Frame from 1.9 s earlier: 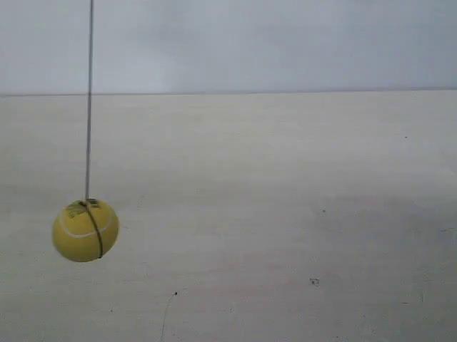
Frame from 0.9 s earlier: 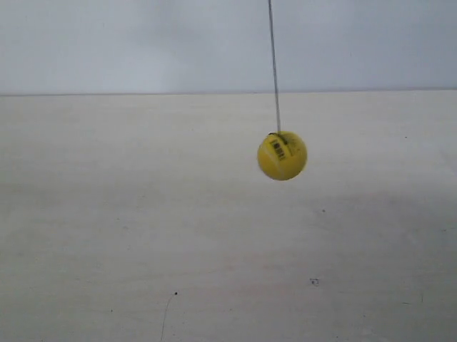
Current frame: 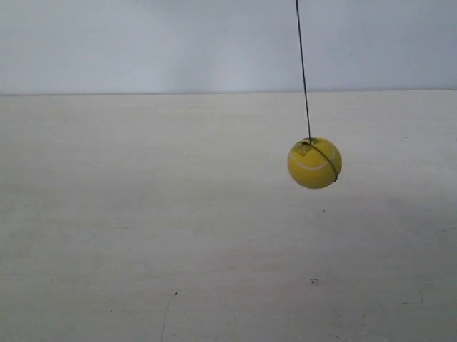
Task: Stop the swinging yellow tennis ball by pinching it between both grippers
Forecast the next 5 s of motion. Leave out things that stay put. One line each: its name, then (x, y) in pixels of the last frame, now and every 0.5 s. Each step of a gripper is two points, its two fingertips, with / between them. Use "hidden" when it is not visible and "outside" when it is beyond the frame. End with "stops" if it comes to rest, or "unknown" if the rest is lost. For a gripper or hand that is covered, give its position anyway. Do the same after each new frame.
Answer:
yellow tennis ball: (315, 162) (126, 222) (258, 187) (210, 204) (197, 214) (262, 167) (245, 198) (288, 216) (233, 201) (238, 204) (243, 206)
robot's left gripper: outside (65, 126)/(68, 128) (101, 152)/(103, 154) (118, 158)/(119, 161) (126, 172)/(127, 175) (135, 190)/(136, 194) (138, 193)/(138, 196) (159, 200)/(159, 204) (166, 204)/(166, 208) (168, 199)/(168, 203) (185, 198)/(185, 202)
robot's right gripper: outside (352, 153)/(352, 153) (329, 165)/(329, 165) (320, 168)/(320, 168) (303, 178)/(303, 178) (298, 186)/(298, 186) (294, 184)/(294, 184) (291, 185)/(291, 185) (287, 188)/(287, 188) (286, 190)/(286, 190) (277, 191)/(277, 191)

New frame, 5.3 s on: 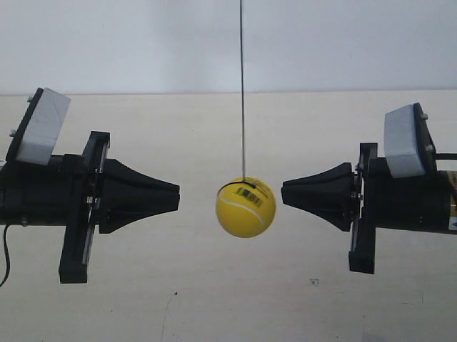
yellow tennis ball: (246, 207) (233, 207) (221, 207) (216, 199) (214, 188) (212, 189) (214, 187) (215, 186) (215, 186) (228, 214) (240, 221)
robot's left gripper: (185, 197)/(185, 201) (185, 197)/(185, 201) (185, 197)/(185, 201) (201, 207)/(201, 212) (201, 207)/(201, 212) (200, 206)/(200, 210) (196, 188)/(197, 192) (196, 188)/(196, 192) (196, 188)/(196, 192) (141, 153)/(142, 156) (124, 147)/(125, 150)
robot's right gripper: (277, 192)/(277, 192) (276, 194)/(276, 194) (267, 199)/(267, 199) (229, 211)/(229, 211) (230, 209)/(230, 209) (231, 207)/(231, 207) (236, 190)/(236, 190) (236, 189)/(236, 189) (236, 188)/(236, 188) (278, 159)/(278, 159) (286, 167)/(286, 167)

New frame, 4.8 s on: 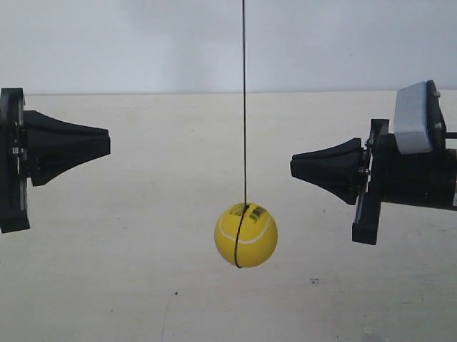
yellow tennis ball: (246, 235) (231, 199) (231, 200) (230, 201) (235, 211) (260, 256) (231, 200) (224, 199) stops
robot's left gripper: (117, 140)/(117, 144) (153, 172)/(153, 175) (160, 186)/(161, 190) (169, 196)/(169, 200) (169, 189)/(169, 193) (197, 195)/(197, 198) (199, 188)/(199, 192) (206, 196)/(206, 199) stops
robot's right gripper: (286, 165)/(286, 165) (285, 171)/(285, 171) (276, 194)/(276, 194) (262, 204)/(262, 204) (262, 199)/(262, 199) (262, 198)/(262, 198) (261, 196)/(261, 196) (244, 208)/(244, 208) stops

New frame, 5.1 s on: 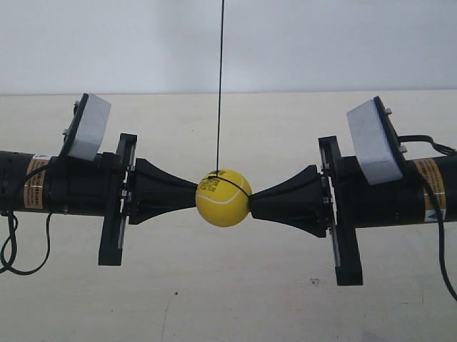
yellow tennis ball: (224, 197) (222, 198) (226, 232) (286, 266) (239, 214) (233, 244) (276, 251) (260, 236) (253, 240) (241, 232) (258, 242)
robot's left gripper: (207, 195)/(207, 199) (202, 196)/(202, 200) (199, 196)/(199, 200) (199, 197)/(199, 201) (199, 199)/(199, 202) (199, 199)/(199, 202) (214, 209)/(214, 212) (215, 209)/(215, 212) (215, 209)/(215, 213) (214, 217)/(213, 221) (214, 215)/(214, 219)
robot's right gripper: (244, 208)/(244, 208) (245, 207)/(245, 207) (251, 200)/(251, 200) (271, 193)/(271, 193) (271, 195)/(271, 195) (261, 203)/(261, 203) (259, 204)/(259, 204) (259, 205)/(259, 205) (260, 210)/(260, 210) stops

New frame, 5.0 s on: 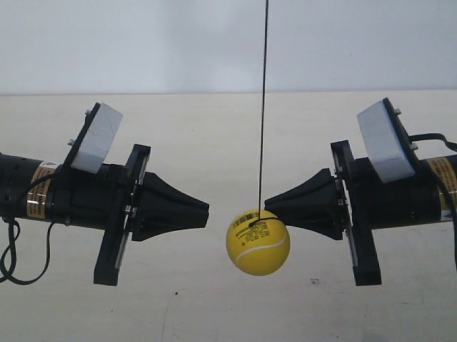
yellow tennis ball: (258, 242) (243, 236) (241, 233) (245, 236) (256, 246) (243, 234) (256, 235) (239, 247) (239, 222) (242, 229) (245, 236)
robot's left gripper: (214, 215)/(214, 219) (214, 215)/(214, 219) (214, 215)/(214, 219) (214, 215)/(214, 219) (214, 215)/(214, 219) (214, 217)/(214, 221) (214, 217)/(214, 221) (215, 219)/(215, 223) (213, 224)/(212, 228) (223, 234)/(222, 238) (223, 234)/(222, 238)
robot's right gripper: (260, 213)/(260, 213) (261, 219)/(261, 219) (261, 219)/(261, 219) (261, 219)/(261, 219) (261, 219)/(261, 219) (276, 212)/(276, 212) (271, 218)/(271, 218) (270, 221)/(270, 221) (274, 223)/(274, 223) (267, 226)/(267, 226) (266, 225)/(266, 225)

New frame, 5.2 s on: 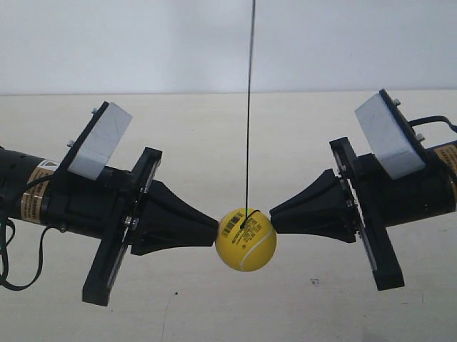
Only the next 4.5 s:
yellow tennis ball: (246, 239) (244, 237) (243, 234) (251, 228) (248, 236) (248, 231) (250, 239) (252, 245) (253, 240) (278, 244)
robot's left gripper: (223, 234)/(223, 238) (223, 234)/(223, 238) (209, 221)/(209, 225) (203, 218)/(202, 223) (165, 144)/(165, 148) outside outside outside outside outside
robot's right gripper: (266, 225)/(266, 225) (267, 227)/(267, 227) (272, 225)/(272, 225) (276, 221)/(276, 221) (275, 134)/(275, 134) outside outside outside outside outside

